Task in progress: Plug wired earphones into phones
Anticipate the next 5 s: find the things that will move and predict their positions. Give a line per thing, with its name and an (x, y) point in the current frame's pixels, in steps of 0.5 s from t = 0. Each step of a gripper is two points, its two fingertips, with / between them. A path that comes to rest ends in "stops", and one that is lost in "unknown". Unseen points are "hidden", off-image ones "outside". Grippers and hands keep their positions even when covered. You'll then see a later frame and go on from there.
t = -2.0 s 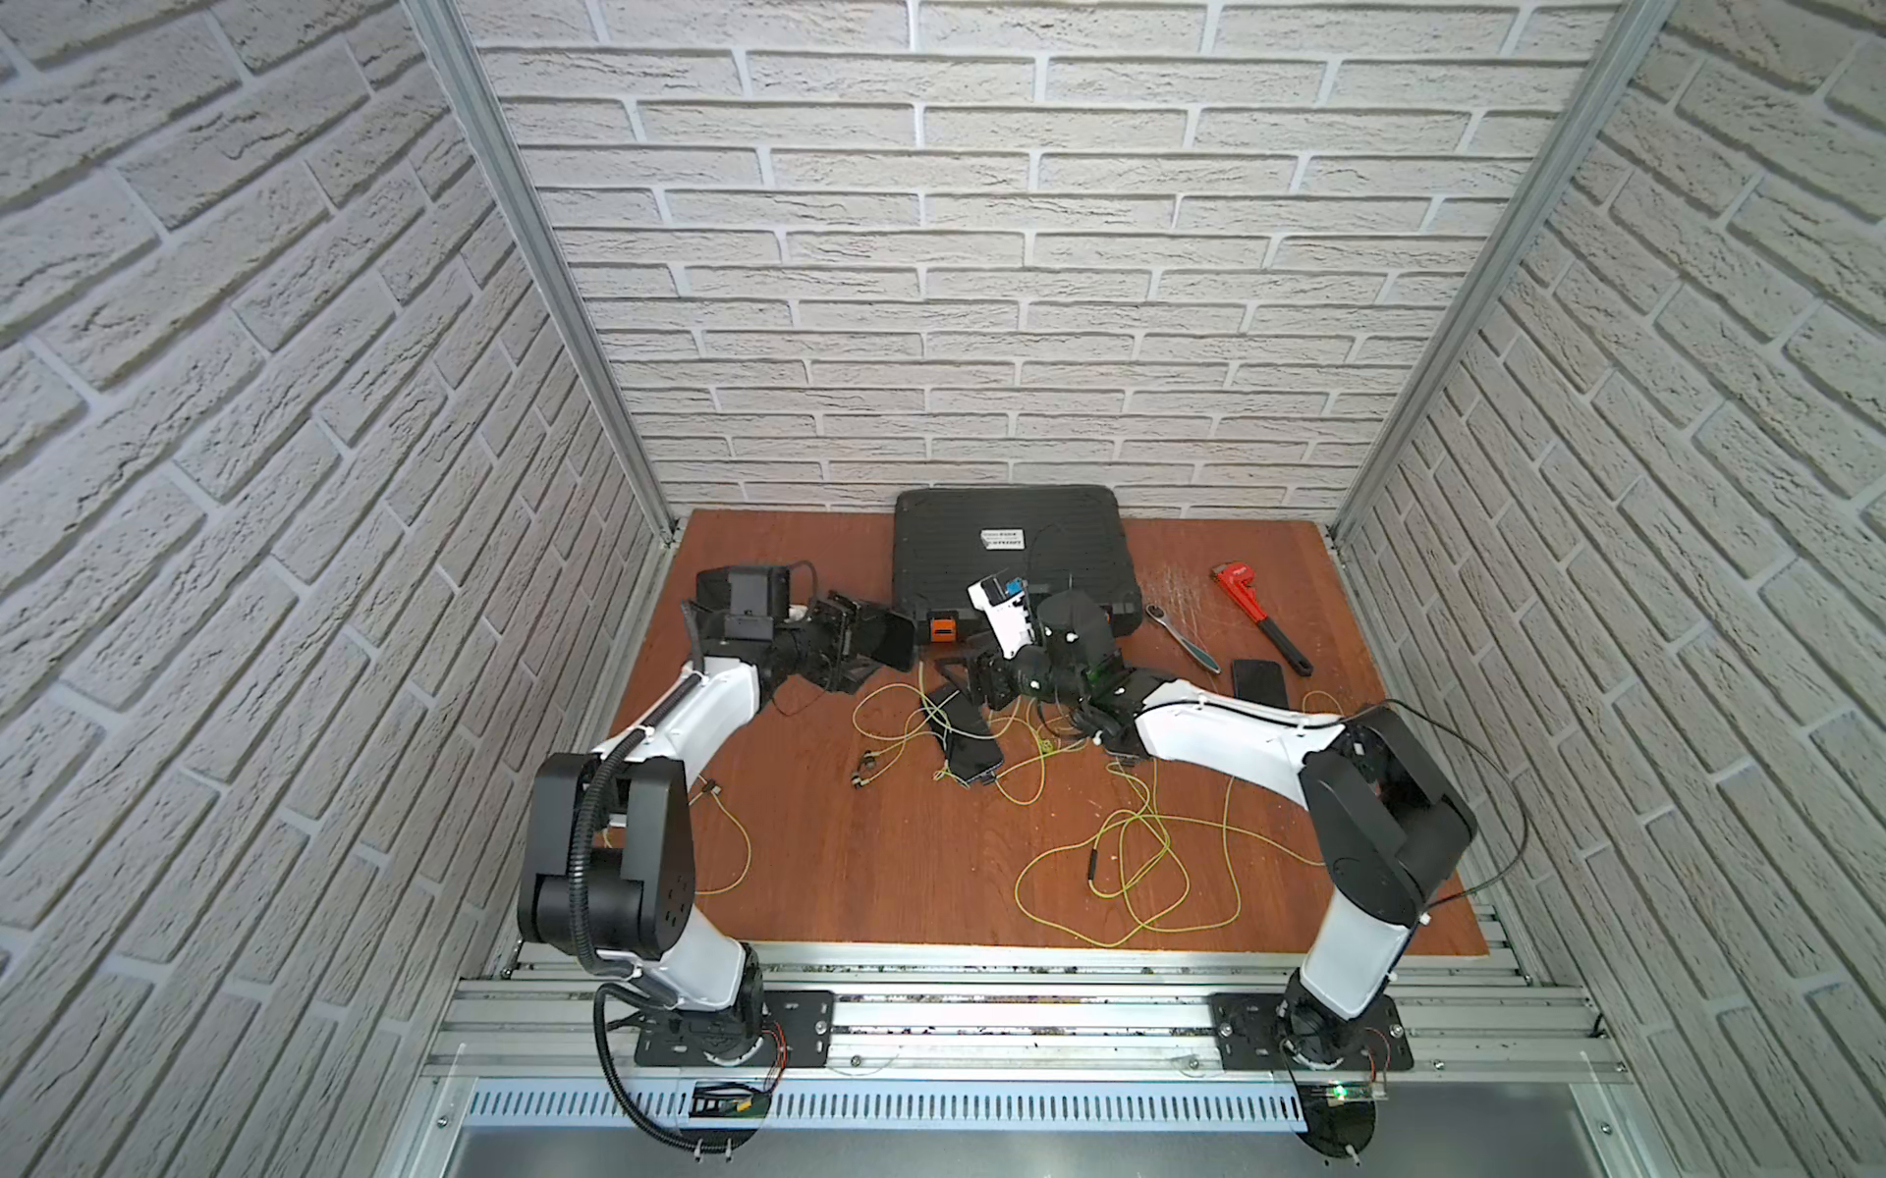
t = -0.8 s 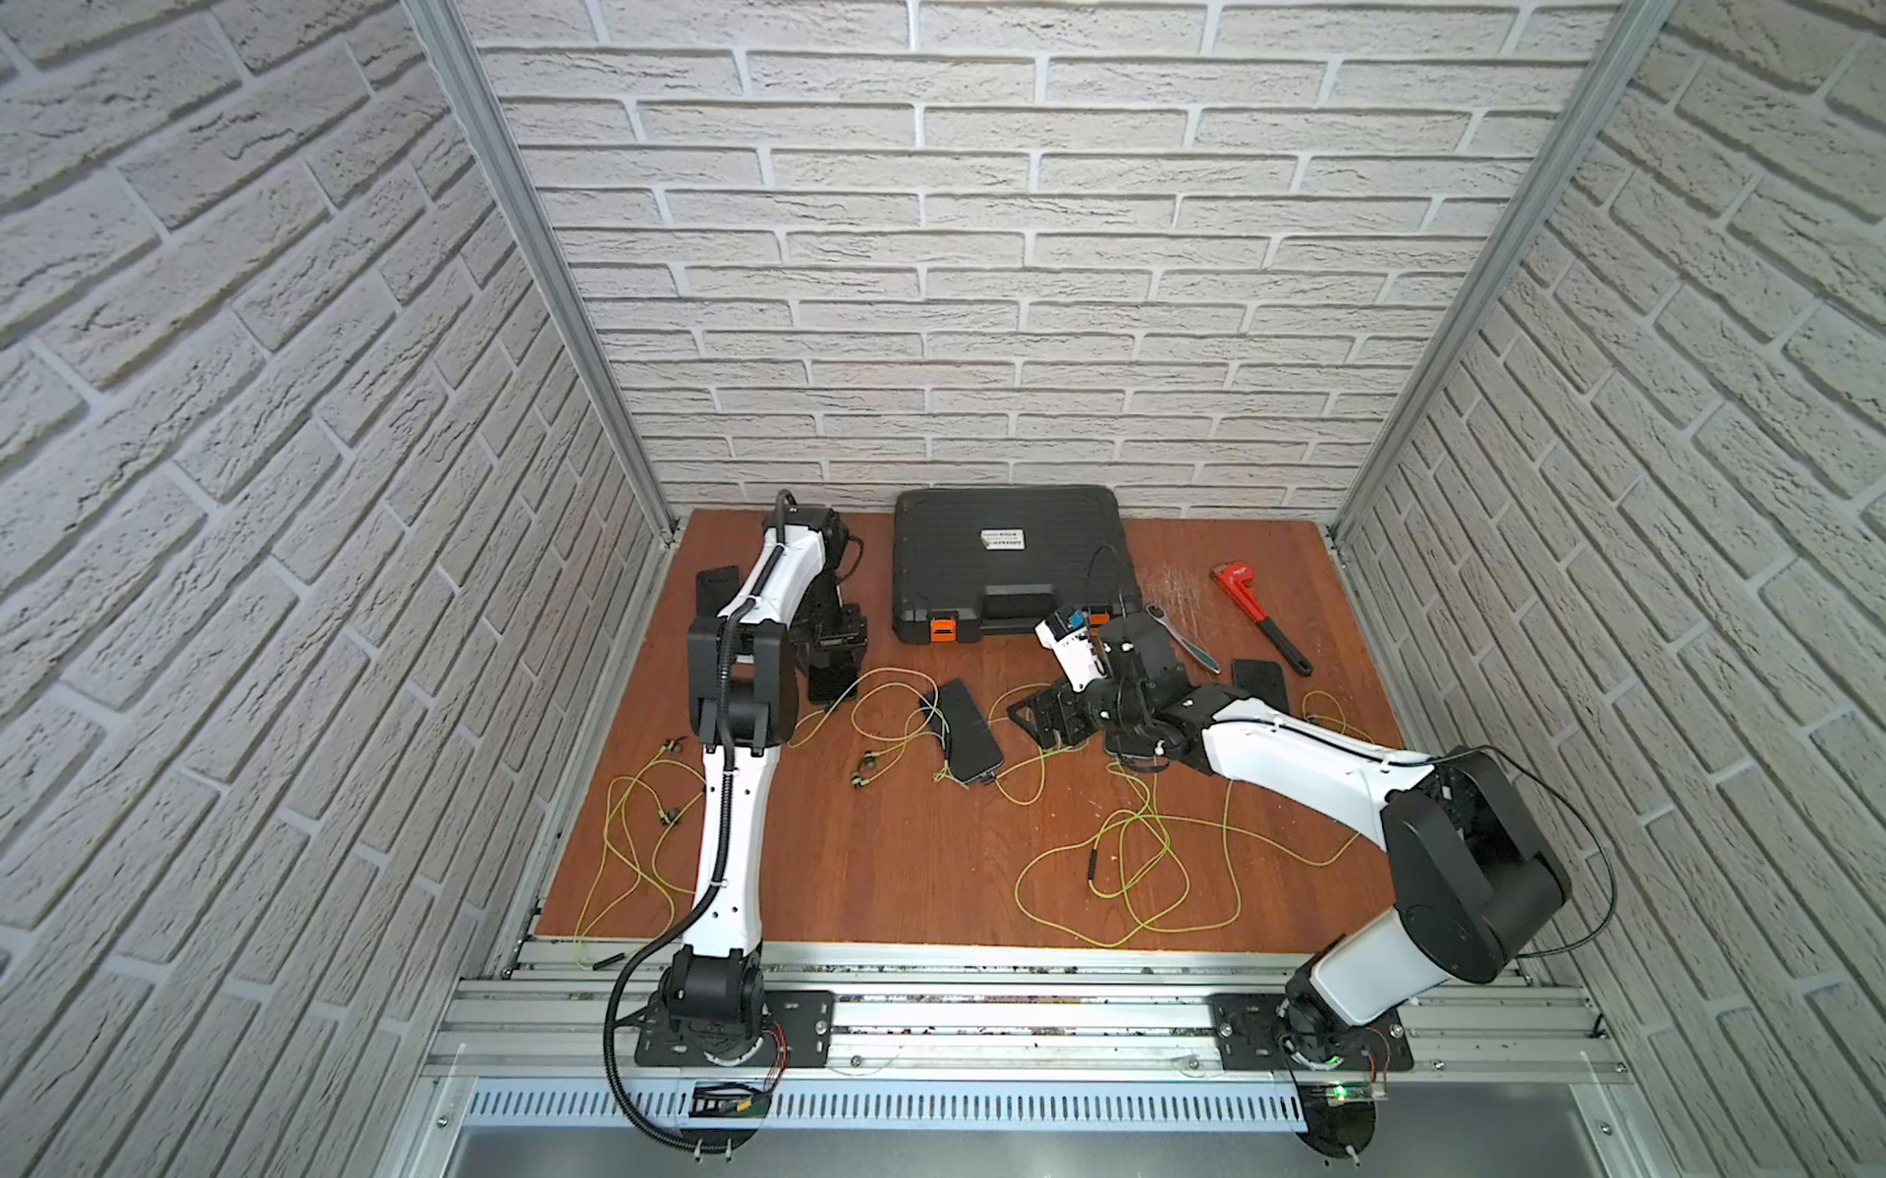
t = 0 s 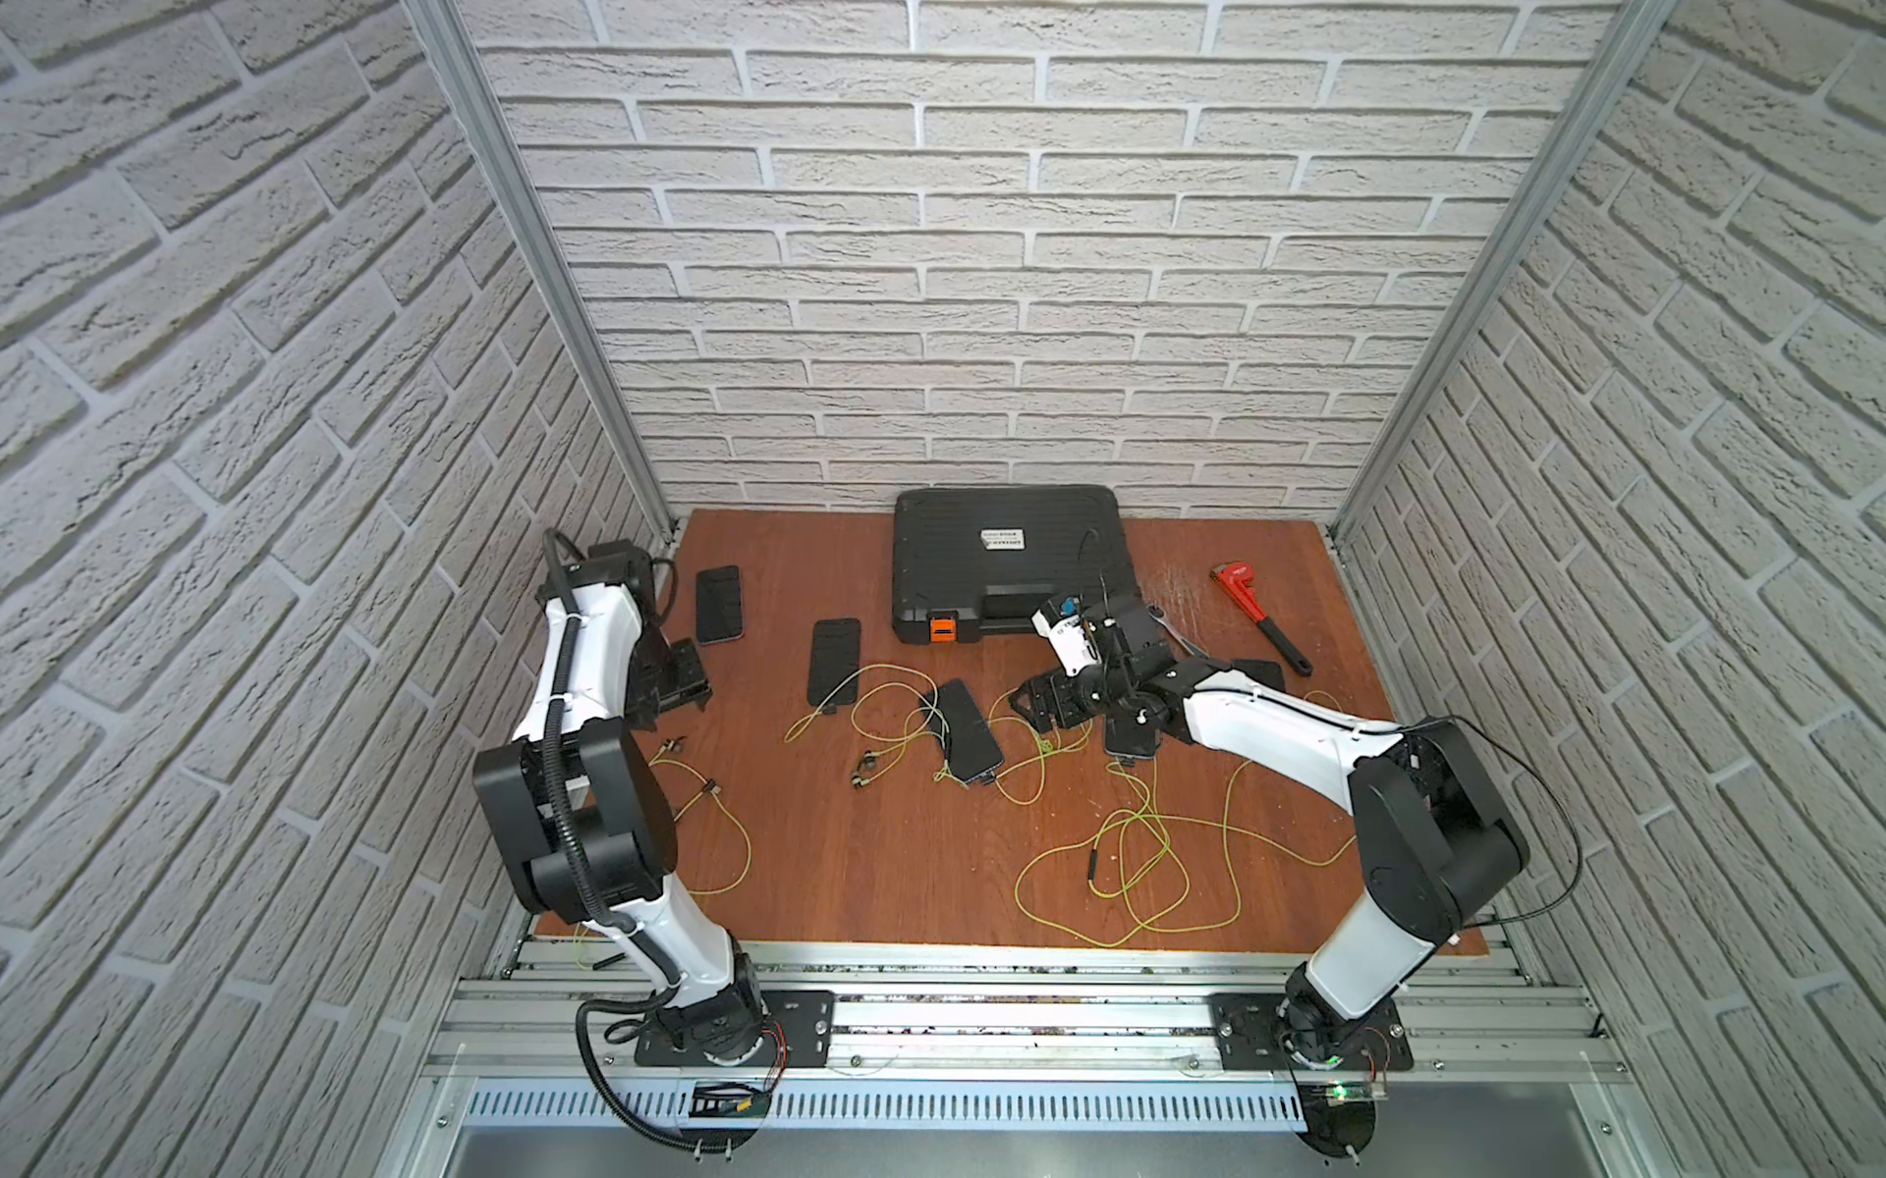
yellow wired earphones: (660, 836) (660, 836) (660, 836) (665, 838) (695, 822) (741, 786) (747, 785) (749, 773) (760, 751) stops
robot's left gripper: (662, 724)/(706, 706) (678, 810)/(712, 795) (676, 792)/(708, 787) (687, 804)/(710, 801) (711, 791)/(713, 791) (760, 725)/(761, 724) (740, 803)/(773, 785) (765, 775)/(767, 774) (873, 658)/(874, 658) (896, 679)/(897, 679) (913, 677)/(914, 678)
robot's right gripper: (1014, 700)/(1059, 681) (1020, 715)/(1058, 703) (1037, 714)/(1070, 704) (1044, 698)/(1075, 691) (1041, 690)/(1071, 684) (1017, 698)/(1043, 694) (973, 698)/(995, 692) (987, 698)/(1009, 693) (960, 667)/(978, 666) (975, 646)/(986, 640) (958, 649)/(969, 652)

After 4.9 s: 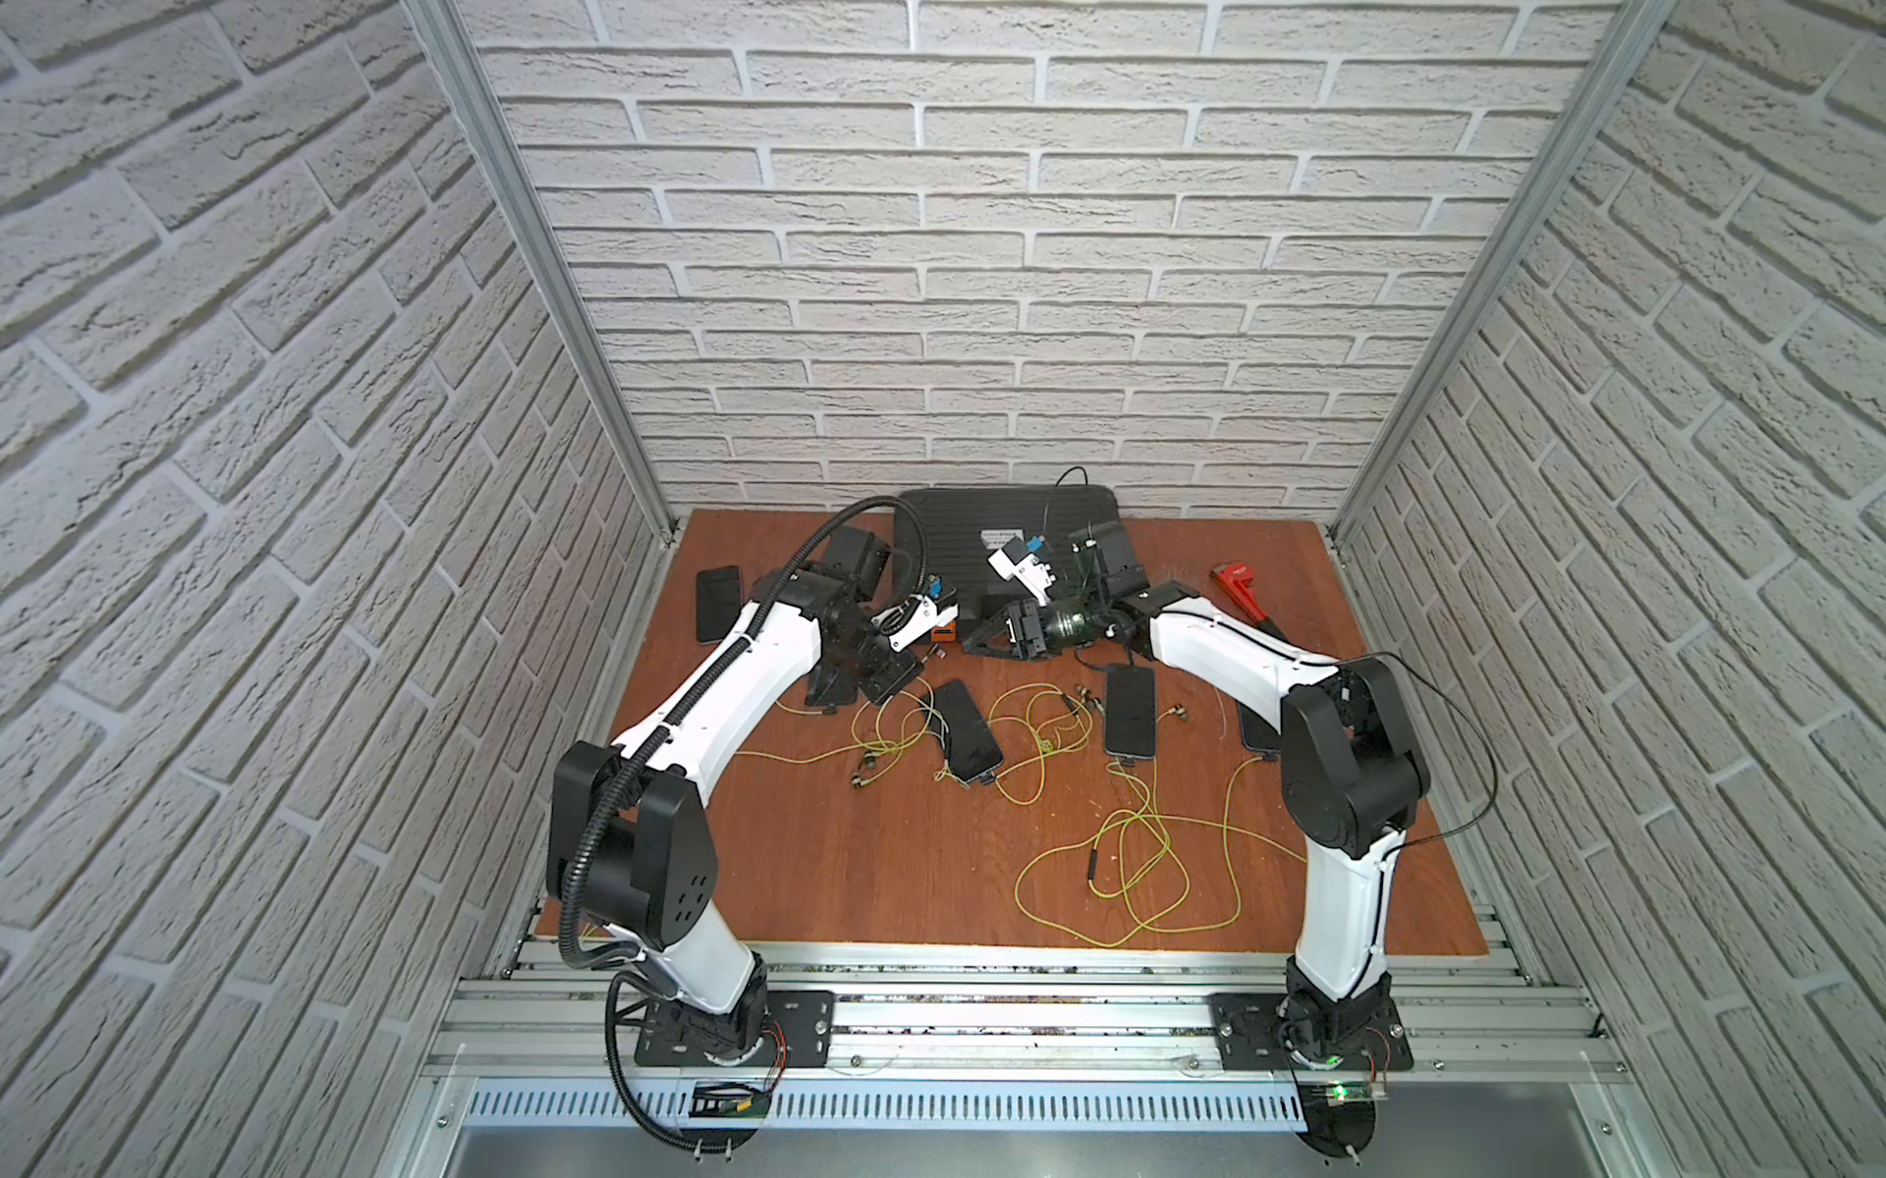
robot's left gripper: (910, 678)/(911, 679) (916, 675)/(917, 676) (915, 674)/(915, 675) (907, 654)/(921, 670) (897, 689)/(922, 706) (886, 644)/(888, 645) (875, 656)/(877, 658) (881, 698)/(882, 699) stops
robot's right gripper: (964, 648)/(977, 649) (938, 641)/(947, 645) (933, 643)/(938, 645) (939, 646)/(941, 646) (961, 614)/(962, 615) (968, 631)/(970, 632) (1003, 679)/(1011, 668) (992, 700)/(995, 685) (965, 710)/(968, 692) (957, 715)/(960, 704) (958, 718)/(960, 711)

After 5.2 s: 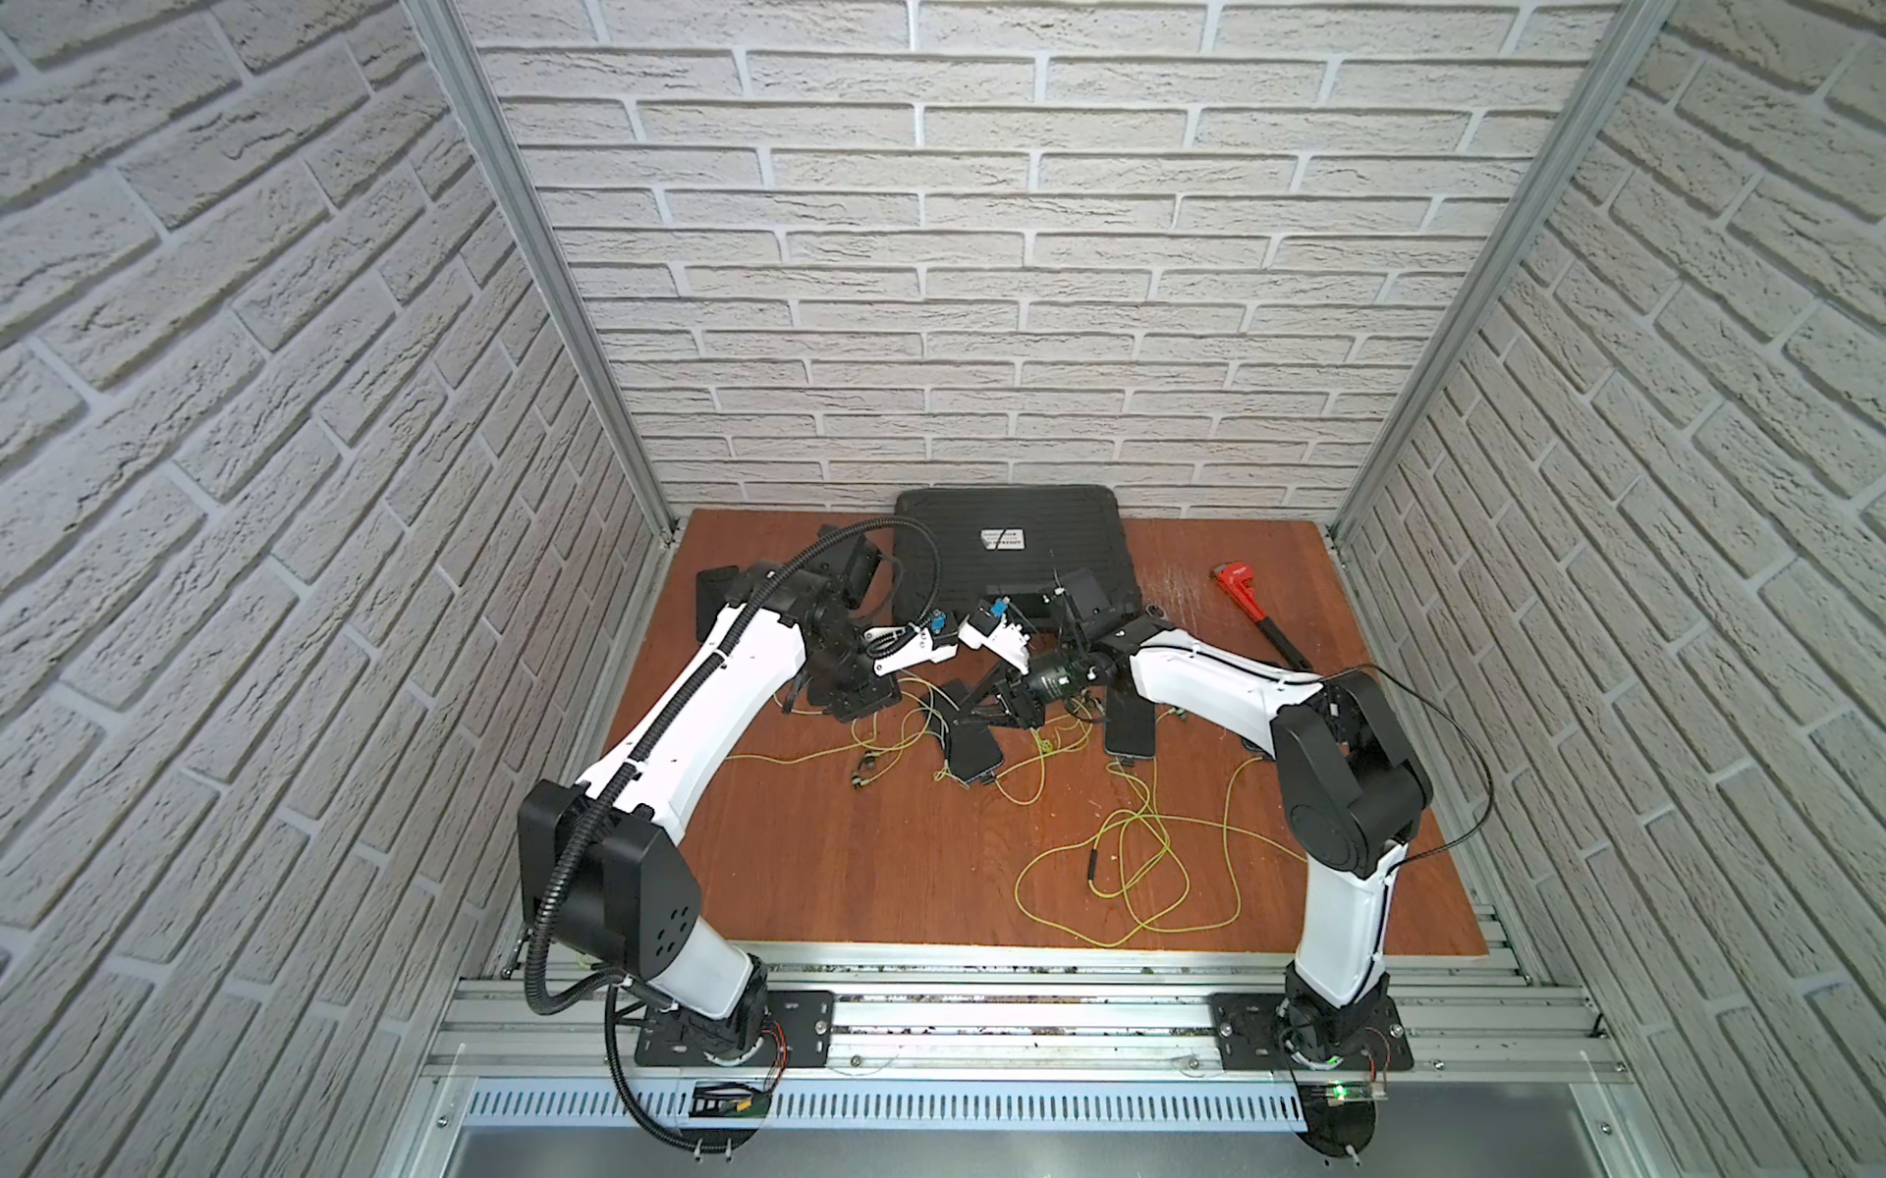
black smartphone: (719, 604) (719, 604) (719, 604) (719, 604) (719, 604) (719, 604) hidden (719, 604) (719, 604) (719, 604) (728, 641)
robot's left gripper: (891, 698)/(892, 699) (892, 698)/(892, 699) (891, 700)/(891, 702) (890, 703)/(890, 704) (891, 703)/(891, 705) (890, 700)/(891, 702) (775, 615)/(821, 641) (687, 591)/(752, 581) (695, 620)/(756, 613) (700, 622)/(745, 614) (707, 640)/(752, 636)
robot's right gripper: (958, 719)/(960, 713) (959, 722)/(960, 718) (959, 727)/(961, 721) (961, 733)/(963, 725) (959, 727)/(960, 721) (960, 723)/(960, 722) (969, 709)/(970, 708) (980, 736)/(982, 735) stops

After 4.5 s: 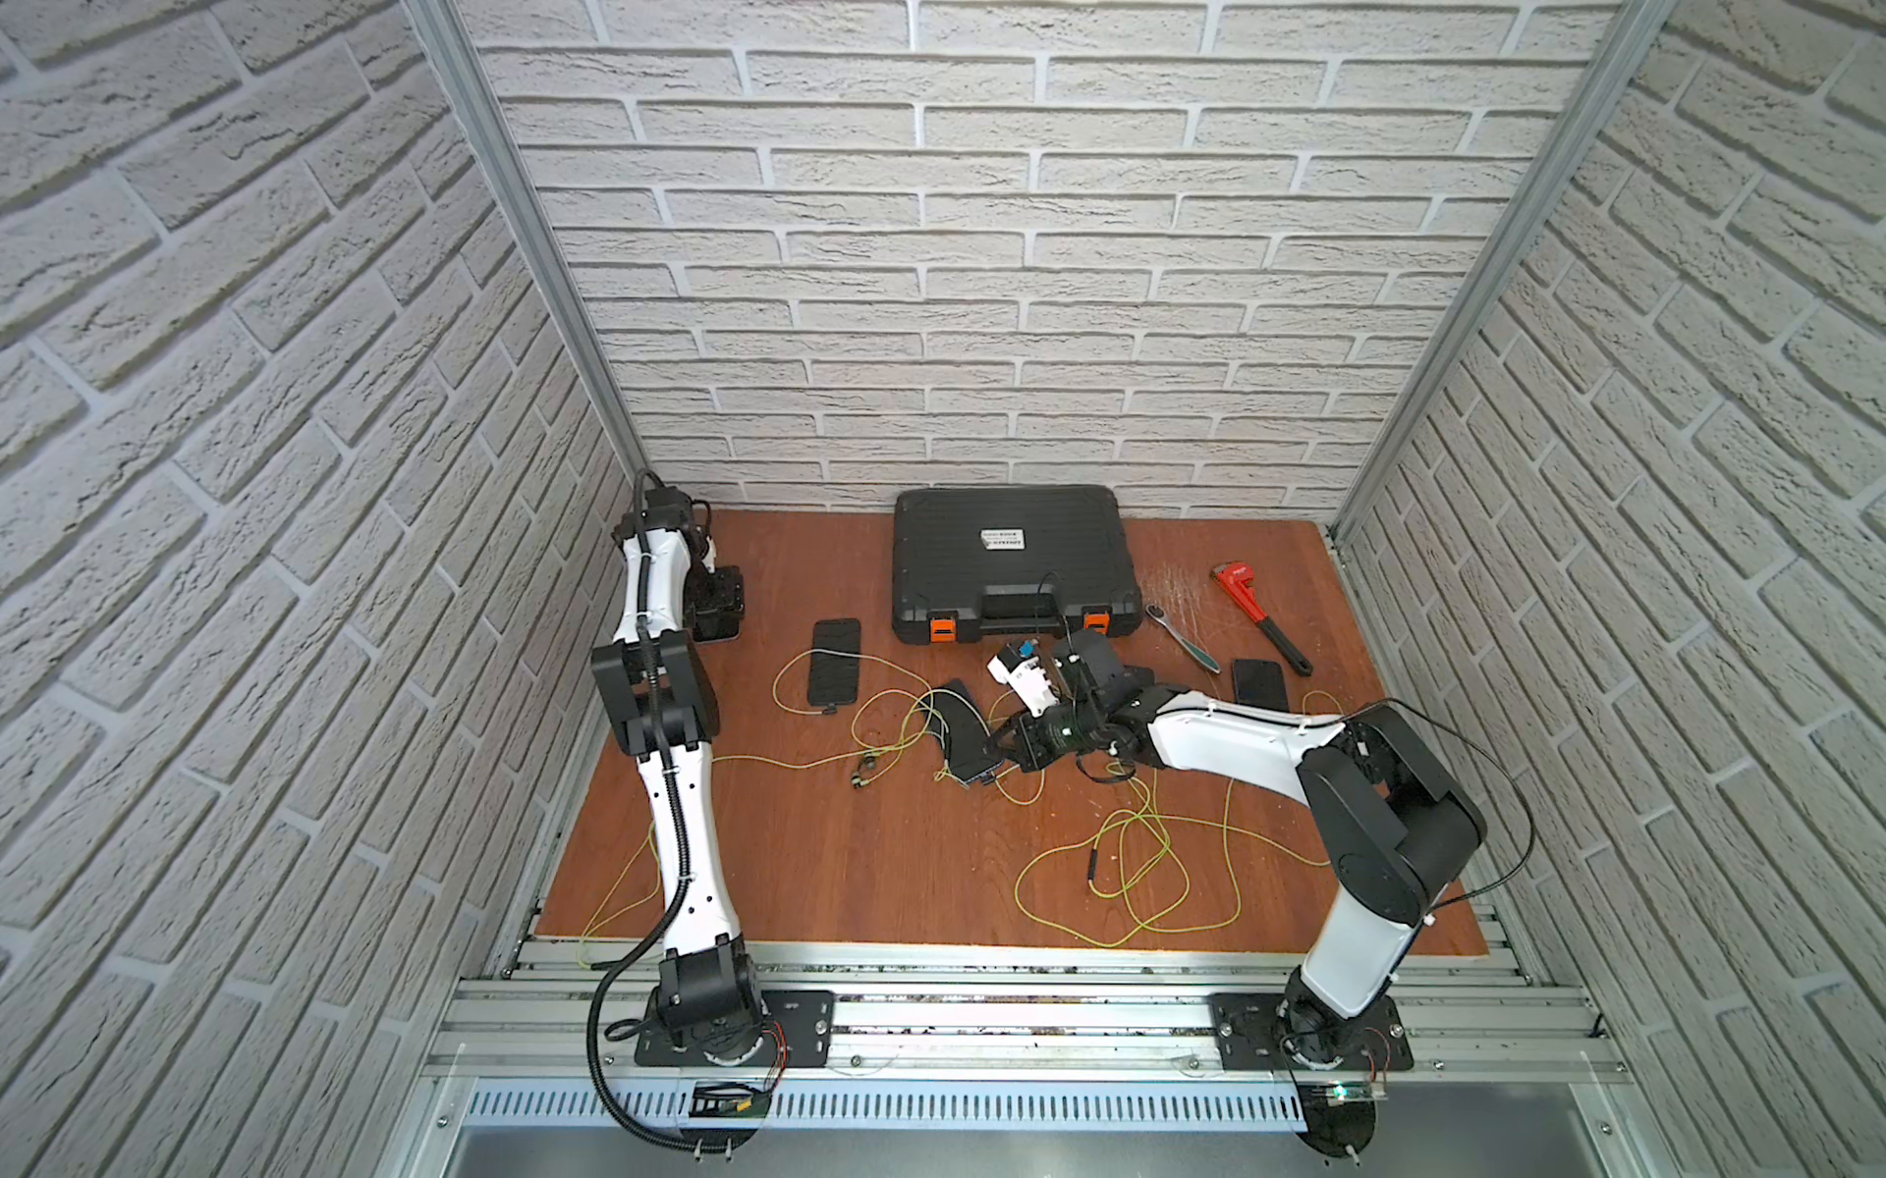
black smartphone: (719, 604) (728, 641) (735, 663) (738, 664) (736, 671) (773, 666) (860, 661) (904, 659) stops
robot's left gripper: (700, 622)/(745, 614) (707, 640)/(752, 636) (704, 663)/(767, 667) (723, 660)/(773, 666) (724, 671)/(771, 669) (710, 655)/(753, 622) (867, 695)/(888, 648) (893, 685)/(898, 633) stops
robot's right gripper: (987, 747)/(989, 746) (981, 746)/(983, 744) (971, 739)/(973, 738) (976, 745)/(978, 744) (977, 742)/(980, 741) (975, 731)/(977, 730) (966, 697)/(968, 696) (961, 687)/(962, 686) stops

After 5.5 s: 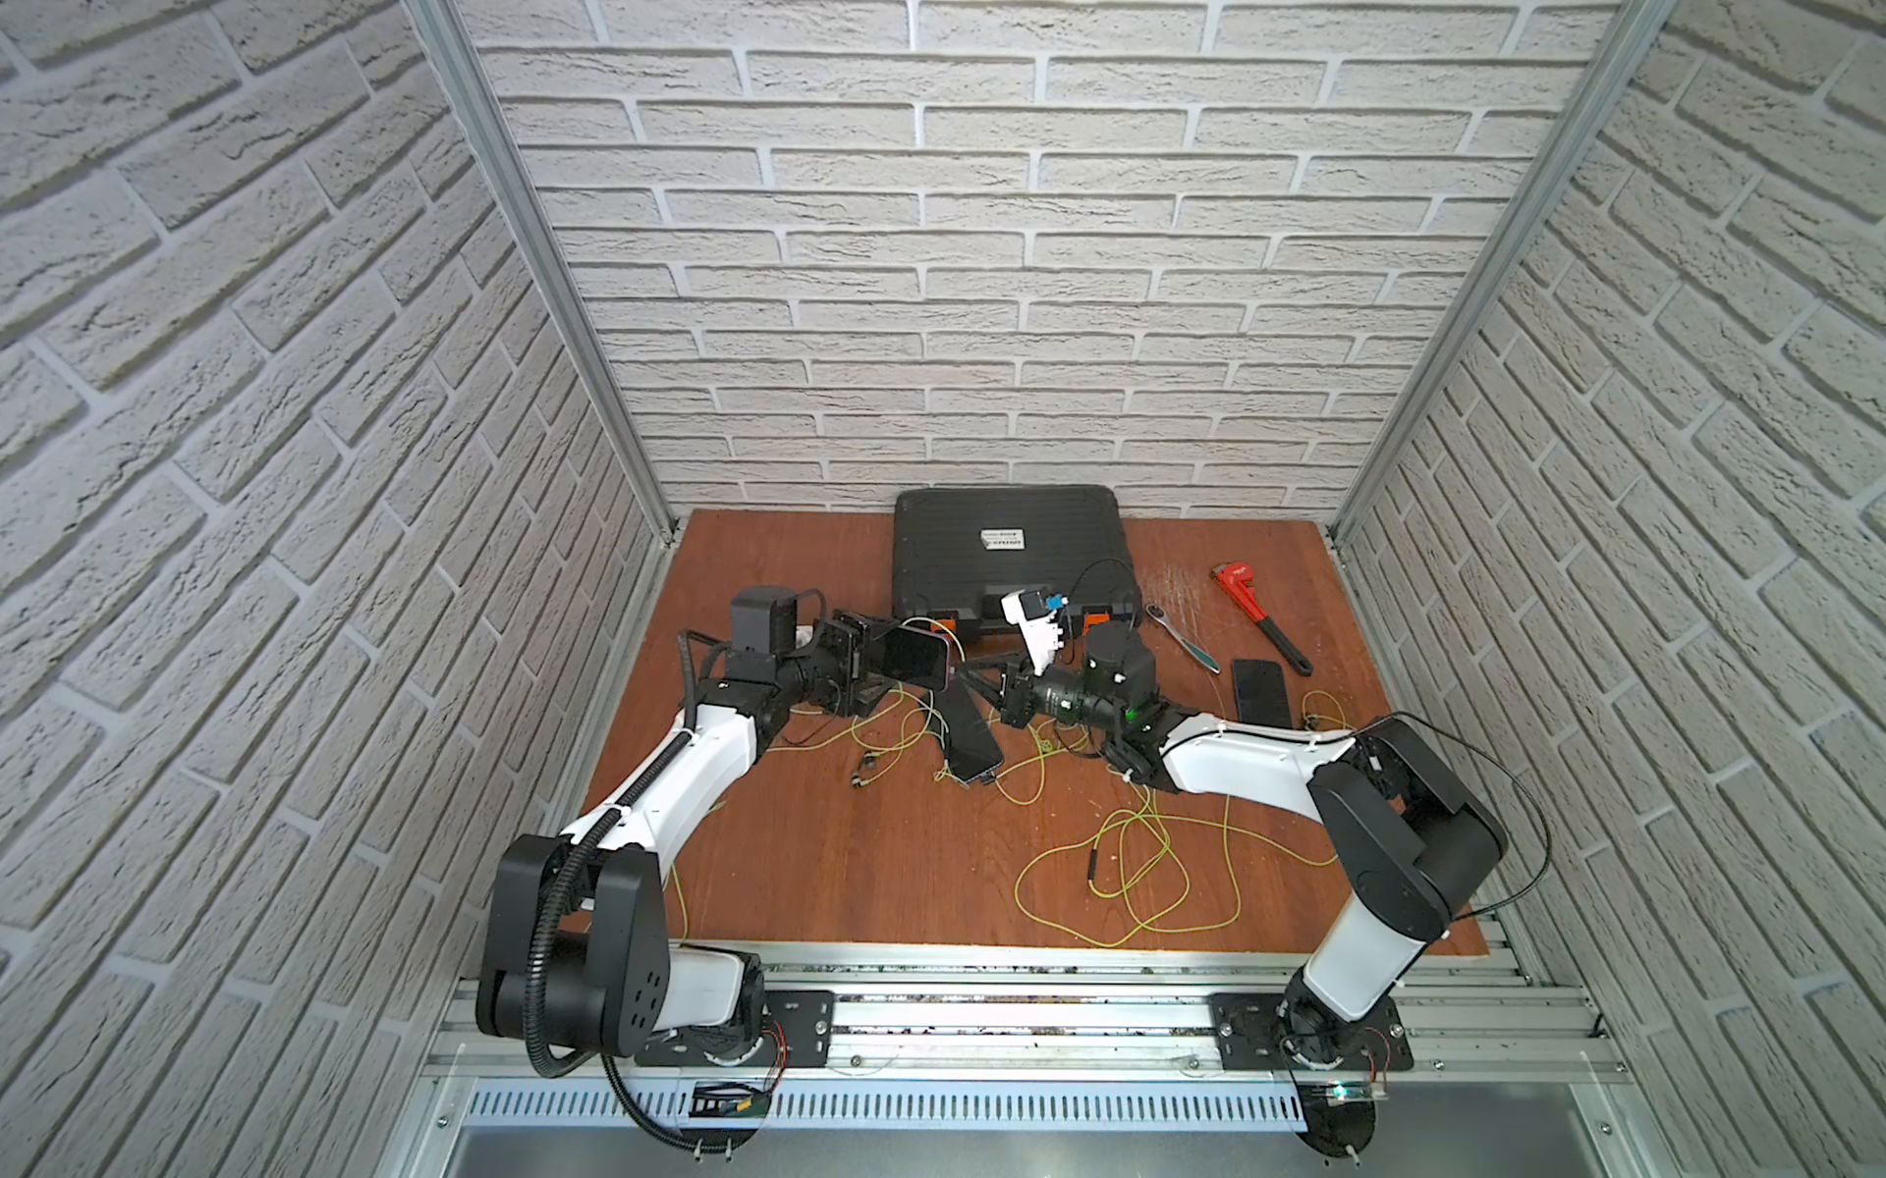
black smartphone: (905, 657) (902, 660) (901, 660) (900, 660) (899, 660) (899, 660) (899, 653) (852, 659) (774, 676) (738, 686) (728, 686)
yellow wired earphones: (799, 739) (799, 739) (799, 739) (799, 739) (799, 739) (799, 739) (799, 739) (777, 748) (742, 762) (729, 765) (725, 766)
robot's left gripper: (894, 677)/(897, 625) (892, 681)/(895, 629) (890, 681)/(893, 629) (888, 681)/(891, 628) (887, 681)/(891, 629) (888, 681)/(892, 629) (890, 681)/(893, 628) (890, 679)/(895, 627) (752, 673)/(795, 642) (701, 692)/(751, 693) (699, 682)/(764, 686)
robot's right gripper: (956, 670)/(958, 668) (953, 662)/(955, 660) (951, 667)/(953, 666) (949, 669)/(951, 668) (949, 670)/(951, 669) (948, 668)/(950, 666) (946, 668)/(948, 667) (929, 672)/(946, 656) (1005, 689)/(1041, 663) (1099, 701)/(1150, 682) (1127, 703)/(1192, 686)

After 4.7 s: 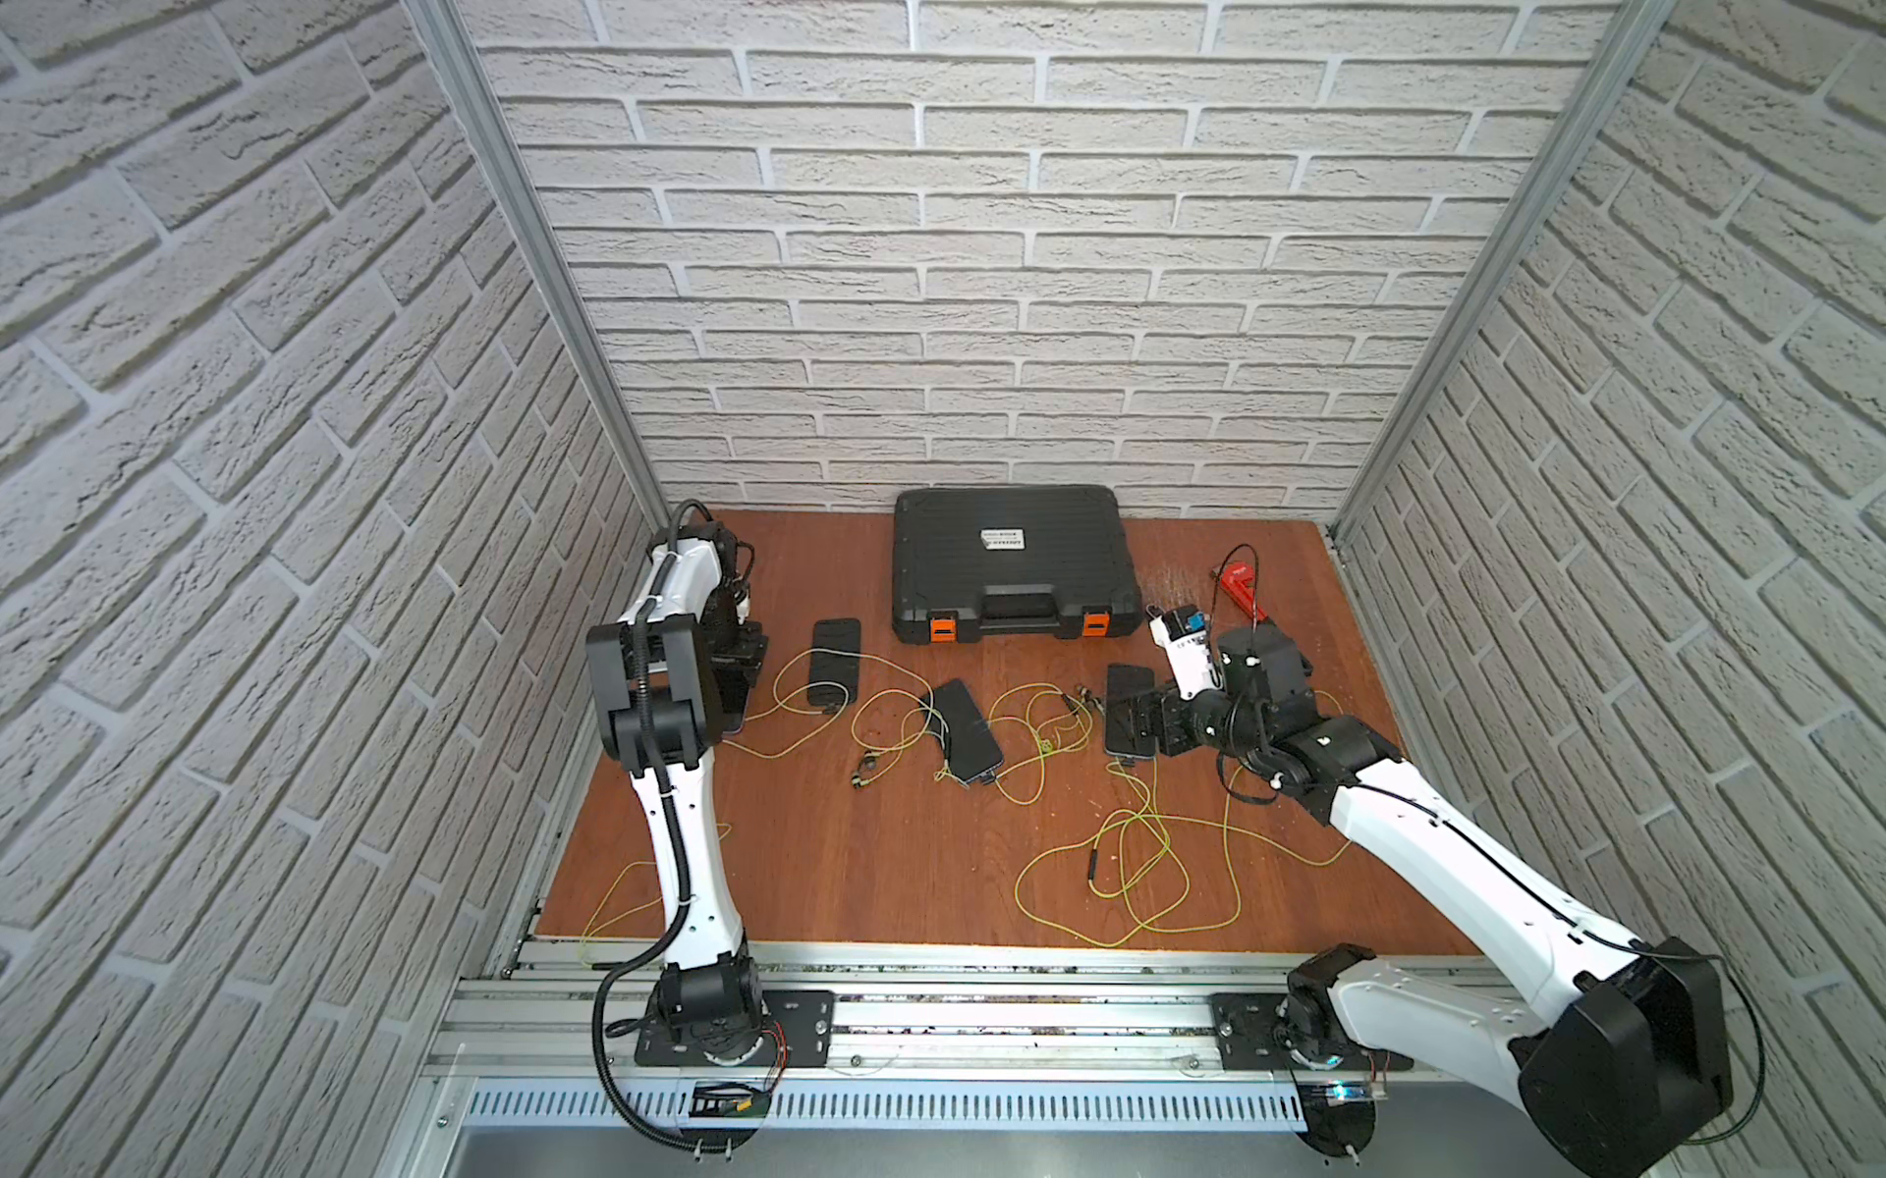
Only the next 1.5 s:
robot's left gripper: (703, 681)/(752, 684) (678, 686)/(749, 685) (684, 719)/(754, 704) (710, 702)/(779, 694)
robot's right gripper: (1111, 706)/(1166, 688) (1152, 701)/(1220, 686) (1194, 699)/(1264, 697) (1192, 694)/(1262, 694)

